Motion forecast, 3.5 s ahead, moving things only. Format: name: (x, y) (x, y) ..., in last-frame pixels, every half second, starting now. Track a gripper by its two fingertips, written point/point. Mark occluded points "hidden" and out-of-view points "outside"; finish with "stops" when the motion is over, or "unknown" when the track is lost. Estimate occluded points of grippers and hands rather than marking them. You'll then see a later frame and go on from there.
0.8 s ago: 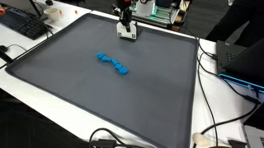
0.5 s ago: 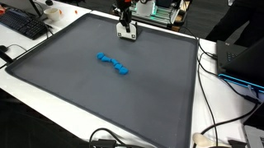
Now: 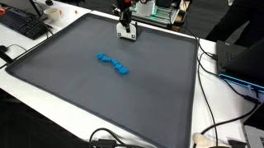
gripper: (129, 32)/(129, 32) (130, 31)/(129, 33) (130, 27)/(126, 33) (127, 20)/(124, 27) (123, 7)/(122, 14) outside outside/(128, 1) (111, 0)/(130, 6)

